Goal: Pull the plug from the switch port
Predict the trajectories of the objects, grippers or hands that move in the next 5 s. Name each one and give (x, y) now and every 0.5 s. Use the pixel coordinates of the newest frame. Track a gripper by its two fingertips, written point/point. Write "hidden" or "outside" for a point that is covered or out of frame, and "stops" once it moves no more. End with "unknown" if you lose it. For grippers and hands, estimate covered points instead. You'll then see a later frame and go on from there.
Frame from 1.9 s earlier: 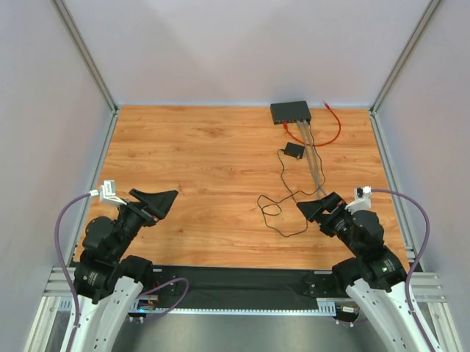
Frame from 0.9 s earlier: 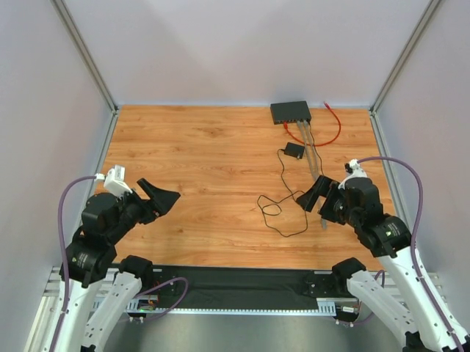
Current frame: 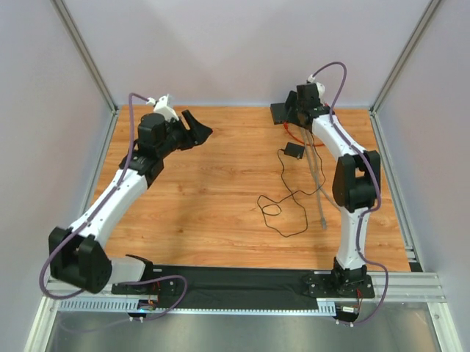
black network switch: (290, 112) (290, 112) (290, 112) (290, 112) (290, 112) (290, 113) (291, 118) (289, 140) (287, 143) stops
red ethernet cable: (326, 143) (326, 143) (326, 143) (326, 143) (326, 143) (324, 147) (324, 156) (321, 184) (319, 188) stops
black power adapter with thin cord: (289, 188) (289, 188) (289, 188) (289, 188) (289, 188) (289, 188) (286, 190) (280, 201) stops
gray ethernet cable: (314, 176) (314, 176) (314, 176) (314, 176) (314, 176) (314, 177) (312, 182) (313, 208) (317, 210) stops
gray ethernet cable: (316, 175) (316, 175) (316, 175) (316, 175) (316, 175) (316, 176) (315, 183) (319, 211) (326, 211) stops
robot's left gripper: (197, 134)/(210, 130) (218, 116)/(229, 113) (227, 132)/(238, 130) (230, 135)/(239, 133) (230, 137)/(240, 135) (230, 139)/(239, 137) (231, 138)/(239, 137) (258, 121)/(267, 123) (278, 126)/(287, 128) (282, 141)/(289, 142) (281, 144)/(286, 144)
robot's right gripper: (283, 115)/(300, 123) (280, 118)/(297, 122) (284, 123)/(299, 127) (281, 126)/(295, 130) (283, 130)/(290, 132) (286, 132)/(288, 133) (284, 138)/(284, 138) (283, 163)/(283, 163) (290, 155)/(300, 157) (309, 154)/(317, 159) (310, 152)/(314, 157)

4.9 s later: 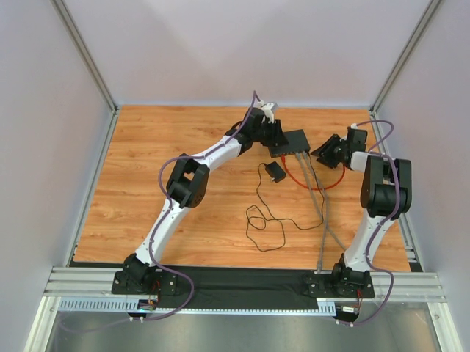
black power adapter with thin cord: (279, 203) (279, 203) (279, 203) (279, 203) (279, 203) (279, 203) (279, 203) (279, 203) (279, 204) (279, 213) (279, 215)
robot's left gripper: (282, 142)/(288, 143) (277, 144)/(283, 144) (280, 147)/(289, 152) (278, 142)/(287, 152) (279, 141)/(287, 153) (276, 143)/(282, 155) (271, 140)/(281, 151) (232, 123)/(246, 126) (224, 129)/(238, 129) (224, 126)/(237, 127) (237, 138)/(243, 137)
robot's right gripper: (311, 153)/(316, 158) (309, 152)/(313, 157) (305, 152)/(309, 156) (302, 153)/(305, 157) (299, 154)/(302, 158) (299, 153)/(304, 157) (303, 145)/(309, 150) (285, 146)/(293, 148) (268, 156)/(275, 157) (271, 174)/(275, 174) (291, 145)/(299, 146)

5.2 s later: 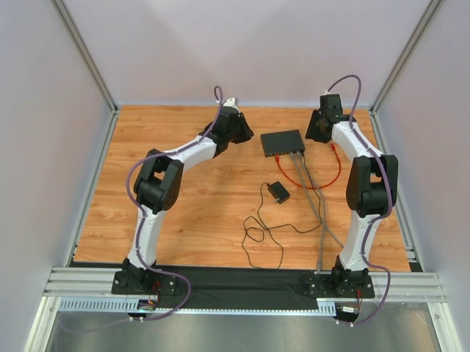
robot's left gripper: (250, 134)/(253, 134) (256, 146)/(257, 146) (264, 141)/(265, 140) (251, 149)/(255, 148) (258, 146)/(263, 144) (267, 152)/(272, 149) (271, 158)/(276, 154) (272, 155)/(277, 149) stops
robot's right gripper: (307, 137)/(314, 139) (307, 143)/(308, 143) (306, 149)/(306, 149) (309, 149)/(314, 152) (292, 129)/(301, 131) (288, 137)/(297, 138) (287, 138)/(296, 139) stops

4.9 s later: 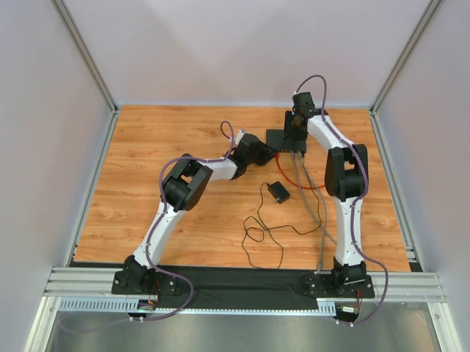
red ethernet cable: (314, 188) (314, 188) (313, 188) (311, 189) (307, 191) (297, 189) (274, 181) (252, 168) (243, 161) (249, 173) (252, 177)
gray ethernet cable: (309, 210) (310, 210) (309, 210) (308, 210) (308, 210) (308, 210) (308, 210) (307, 210) (299, 210) stops
robot's left gripper: (275, 154)/(277, 151) (276, 153)/(276, 151) (274, 153)/(275, 152) (273, 154)/(274, 153) (272, 157)/(272, 157) (259, 160)/(259, 160) (235, 142)/(235, 142) (202, 139)/(202, 139) (179, 138)/(183, 138) (188, 137)/(200, 136) (237, 155)/(247, 149)

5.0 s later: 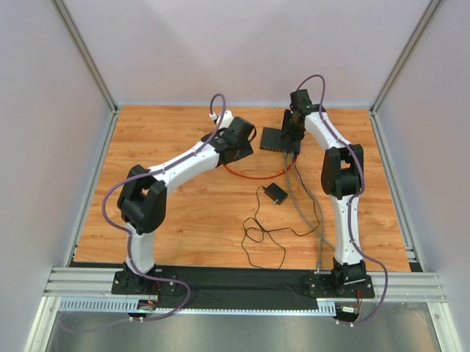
red ethernet cable: (252, 177) (252, 177) (252, 177) (252, 177) (252, 177) (251, 176) (251, 175) (251, 175) (250, 176) (235, 178) (195, 169)
robot's left gripper: (235, 154)/(246, 149) (236, 163)/(244, 157) (239, 171)/(246, 165) (239, 175)/(245, 170) (241, 179)/(244, 176) (239, 177)/(242, 175) (239, 177)/(245, 173) (245, 173)/(251, 168) (243, 176)/(247, 174) (236, 171)/(236, 171) (187, 162)/(187, 162)

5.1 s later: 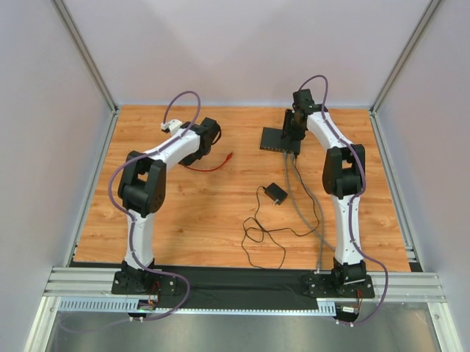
robot's left gripper: (180, 162)/(180, 162) (224, 146)/(234, 142) (281, 163)/(287, 162) (278, 153)/(284, 150) (277, 157)/(282, 154) (279, 156)/(284, 151) (280, 155)/(284, 151) (280, 154)/(284, 150) (284, 153)/(285, 152) (284, 153)/(285, 152) (283, 156)/(283, 156)

